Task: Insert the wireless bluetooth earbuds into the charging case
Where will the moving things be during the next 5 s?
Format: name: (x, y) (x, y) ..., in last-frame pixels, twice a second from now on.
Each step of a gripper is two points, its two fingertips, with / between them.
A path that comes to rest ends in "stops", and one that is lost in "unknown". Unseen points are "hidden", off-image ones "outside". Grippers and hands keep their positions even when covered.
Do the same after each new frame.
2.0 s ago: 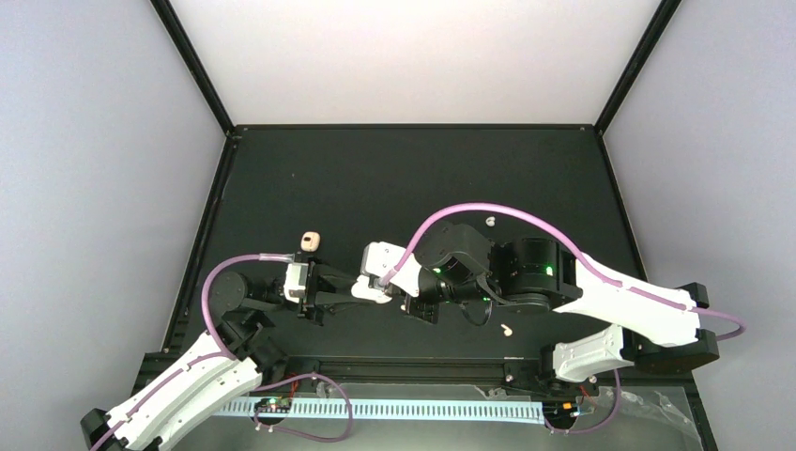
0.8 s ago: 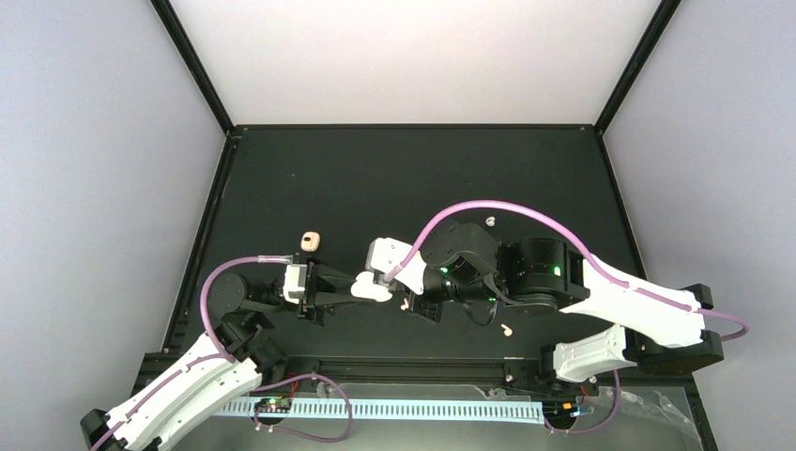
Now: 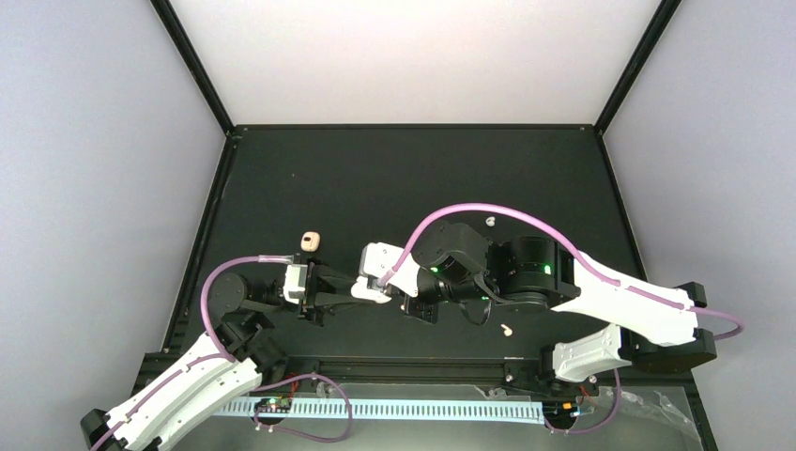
right gripper: (381, 290)/(382, 295) (384, 289)/(385, 294) (388, 285)/(390, 290) (385, 283)/(386, 287) (370, 283)/(372, 288) (369, 280)/(370, 285) (390, 252)/(391, 257) (454, 216)/(456, 224) (486, 209)/(489, 222) (481, 207)/(486, 222) (463, 211)/(474, 223)

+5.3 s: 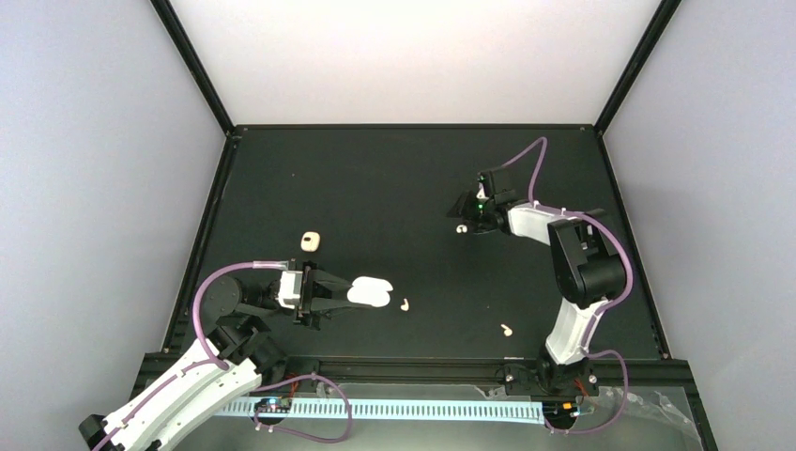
white earbud: (461, 229) (461, 229) (461, 230) (460, 232) (452, 238) (449, 243) (449, 243) (449, 243) stops
right gripper: (448, 214)/(461, 223) (456, 208)/(469, 218) (455, 215)/(468, 224) (450, 222)/(464, 232) (444, 231)/(457, 240) (441, 236)/(456, 242) (435, 241)/(455, 243) (434, 243)/(455, 243) (438, 240)/(457, 242) (442, 240)/(458, 240) (444, 240)/(459, 240)

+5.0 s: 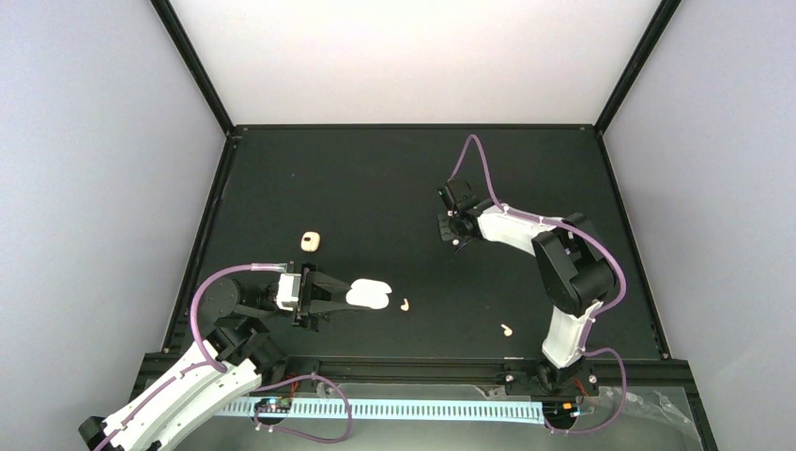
white earbud: (455, 242) (455, 235) (439, 255) (412, 274) (376, 285) (367, 287) stops
right gripper: (444, 240)/(459, 240) (449, 235)/(459, 236) (437, 250)/(441, 258) (411, 269)/(414, 276) (375, 283)/(378, 290) (366, 283)/(368, 290) (366, 284)/(368, 290) (363, 287)/(365, 293) (369, 289)/(370, 297) (389, 288)/(389, 297) (391, 287)/(390, 296)

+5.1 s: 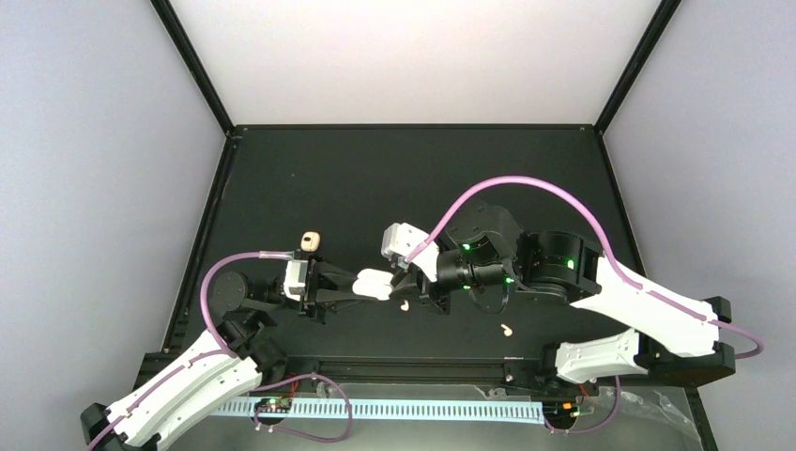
right gripper: (391, 287)/(389, 295) (387, 285)/(386, 294) (387, 284)/(387, 291) (388, 283)/(388, 289) (389, 284)/(389, 291) (388, 285)/(389, 292) (385, 285)/(385, 291) (384, 284)/(384, 290) (388, 282)/(388, 287) (390, 274)/(392, 279) (382, 273)/(383, 278)

